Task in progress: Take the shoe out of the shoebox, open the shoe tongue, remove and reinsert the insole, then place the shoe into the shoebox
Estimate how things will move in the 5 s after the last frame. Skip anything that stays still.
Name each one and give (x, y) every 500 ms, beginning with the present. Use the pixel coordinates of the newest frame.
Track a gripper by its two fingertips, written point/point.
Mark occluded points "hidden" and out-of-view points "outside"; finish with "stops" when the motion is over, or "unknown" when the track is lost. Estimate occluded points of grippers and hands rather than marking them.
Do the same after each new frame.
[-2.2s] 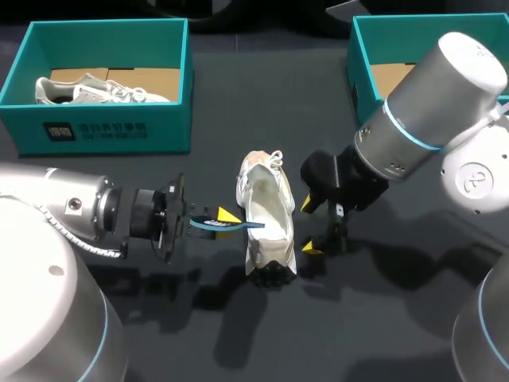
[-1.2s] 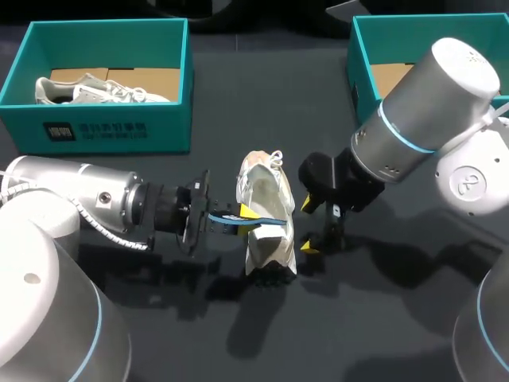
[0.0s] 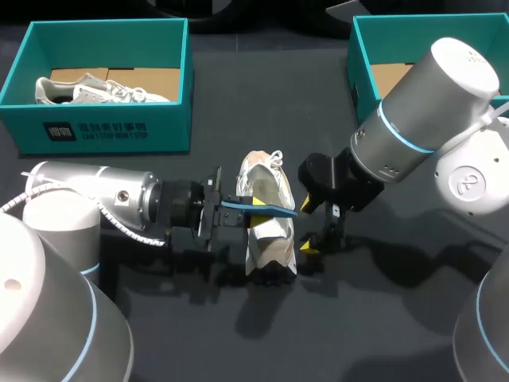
black and blue insole: (259, 209) (260, 205) (262, 209) (260, 212) (254, 211) (254, 211) (257, 212) (260, 212) (263, 217) stops

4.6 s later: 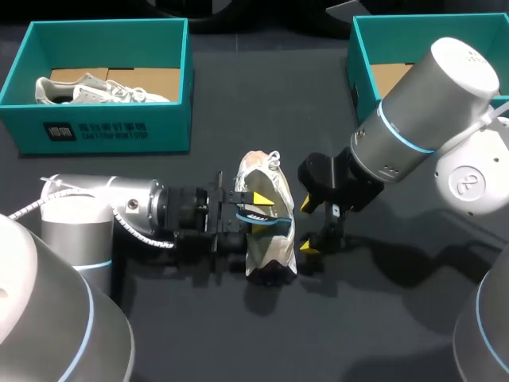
black and blue insole: (265, 220) (264, 220) (263, 217) (265, 217) (266, 216) (266, 211) stops
robot's left gripper: (273, 208)/(272, 223) (271, 218)/(271, 220) (269, 218)/(269, 220) (272, 212)/(272, 222) (273, 216)/(273, 225) (272, 218)/(272, 220) (273, 210)/(273, 226) (271, 222)/(271, 225) stops

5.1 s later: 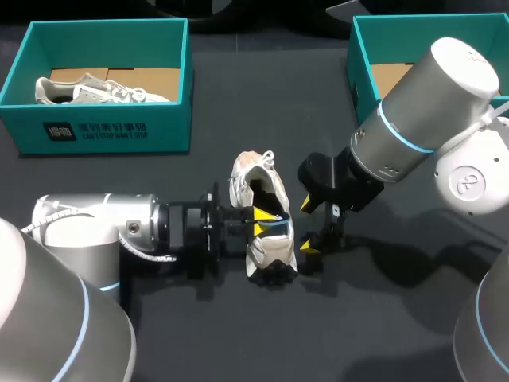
robot's left gripper: (273, 221)/(273, 224) (273, 215)/(274, 232) (269, 224)/(269, 227) (270, 217)/(270, 228) (271, 224)/(270, 228) (271, 222)/(271, 223) (267, 216)/(267, 230) (266, 216)/(265, 230) (257, 210)/(254, 221) (242, 200)/(238, 209) (220, 203)/(220, 203)
robot's right gripper: (304, 252)/(304, 216) (304, 252)/(304, 216) (304, 252)/(304, 216) (304, 252)/(304, 216) (304, 252)/(304, 216) (304, 252)/(304, 216) (304, 252)/(304, 216) (304, 252)/(304, 216) (304, 252)/(304, 216) (323, 244)/(325, 209) (339, 242)/(340, 207)

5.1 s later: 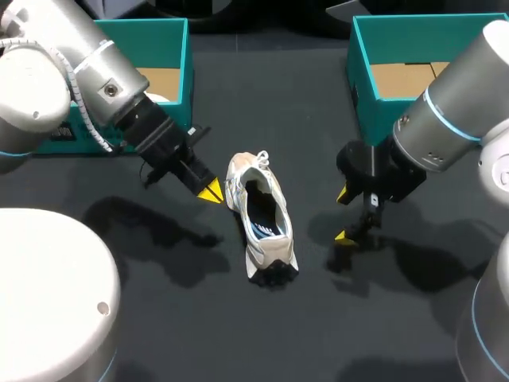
robot's left gripper: (219, 201)/(219, 201) (217, 199)/(217, 200) (222, 199)/(222, 199) (247, 205)/(247, 205) (257, 225)/(257, 225) (262, 227)/(261, 227) (252, 234)/(252, 234) (264, 235)/(264, 235) (258, 242)/(258, 242) (270, 238)/(270, 238) (251, 243)/(251, 243)
robot's right gripper: (339, 242)/(340, 207) (346, 239)/(351, 205) (354, 238)/(360, 203) stops

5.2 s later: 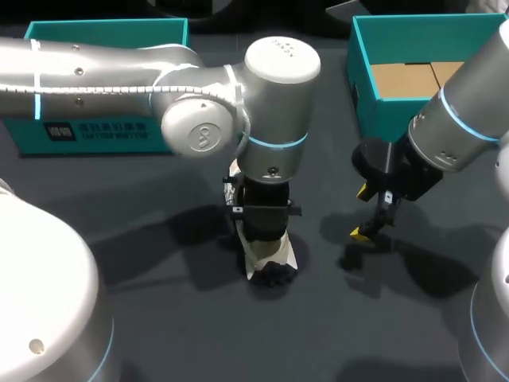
robot's left gripper: (255, 248)/(255, 248) (267, 240)/(267, 240) (262, 248)/(262, 248) (271, 246)/(270, 246) (271, 242)/(271, 242) (265, 221)/(265, 221) (267, 214)/(249, 219) (286, 205)/(244, 216) (289, 212)/(246, 219) (286, 202)/(243, 211) (281, 188)/(243, 196)

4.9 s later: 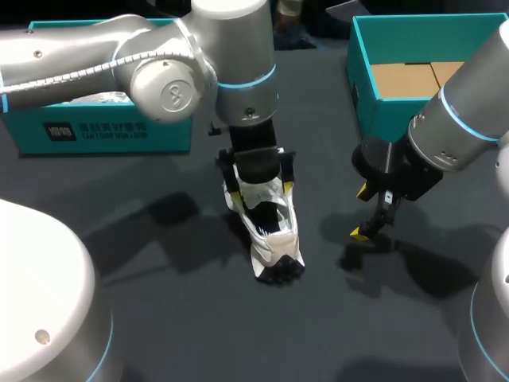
robot's left gripper: (281, 191)/(241, 199) (273, 171)/(248, 177) (267, 187)/(251, 190) (270, 211)/(262, 213) (271, 214)/(260, 216) (274, 203)/(244, 217) (277, 204)/(236, 228) (265, 201)/(242, 239) (269, 218)/(270, 259) (273, 234)/(286, 272) (281, 247)/(292, 283)

